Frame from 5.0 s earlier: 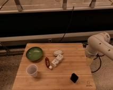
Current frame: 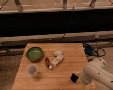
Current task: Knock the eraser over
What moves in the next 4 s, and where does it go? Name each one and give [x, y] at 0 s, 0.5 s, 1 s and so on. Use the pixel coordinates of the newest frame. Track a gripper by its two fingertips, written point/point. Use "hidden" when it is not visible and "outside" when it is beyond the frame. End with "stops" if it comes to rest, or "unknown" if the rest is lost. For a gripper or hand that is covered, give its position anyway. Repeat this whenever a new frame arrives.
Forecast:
black eraser: [74, 78] [74, 78] [74, 78] [74, 78] [74, 78] [74, 78] [75, 78] [76, 77] [76, 77]
robot's right gripper: [85, 89]/[75, 75] [81, 87]/[75, 78] [77, 83]/[76, 81] [76, 82]/[75, 81] [74, 82]/[74, 81] [74, 83]/[72, 80] [74, 80]/[73, 79] [75, 78]/[74, 78] [76, 75]/[76, 74]

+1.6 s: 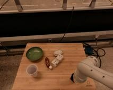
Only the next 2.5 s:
black eraser: [74, 78] [74, 78] [74, 78] [75, 78] [76, 77] [76, 77]
robot's right gripper: [76, 82]/[75, 81] [74, 82]/[73, 81] [74, 82]/[73, 80] [74, 80]/[73, 79] [75, 78]/[75, 77] [77, 75]/[76, 73]

